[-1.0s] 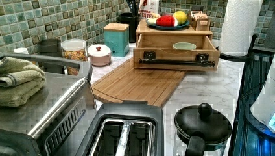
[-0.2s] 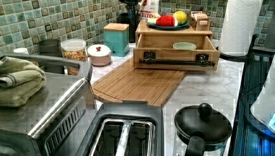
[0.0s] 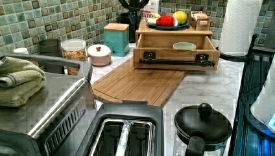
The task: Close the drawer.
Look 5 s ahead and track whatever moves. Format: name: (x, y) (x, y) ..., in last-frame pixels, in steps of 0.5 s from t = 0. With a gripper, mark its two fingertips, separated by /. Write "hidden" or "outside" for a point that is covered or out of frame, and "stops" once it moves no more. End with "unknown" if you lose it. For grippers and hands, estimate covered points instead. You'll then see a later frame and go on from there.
wooden drawer with black handle: (176, 53) (176, 53) (176, 53) (176, 53) (176, 53) (176, 53) (176, 52) (176, 51) (175, 49) (174, 47) (174, 44)
light green cup: (184, 50) (184, 50) (184, 50) (184, 50) (184, 50) (184, 50) (184, 49) (184, 48) (182, 45) (181, 43) hidden
black robot gripper: (135, 28)/(133, 25) (138, 33)/(136, 31) (137, 41)/(137, 39) (154, 68)/(153, 65) (167, 79)/(167, 77) (169, 74)/(169, 72) (168, 72)/(168, 70) (169, 74)/(170, 71) (169, 72)/(169, 70) (168, 68)/(168, 66) (169, 60)/(169, 58)

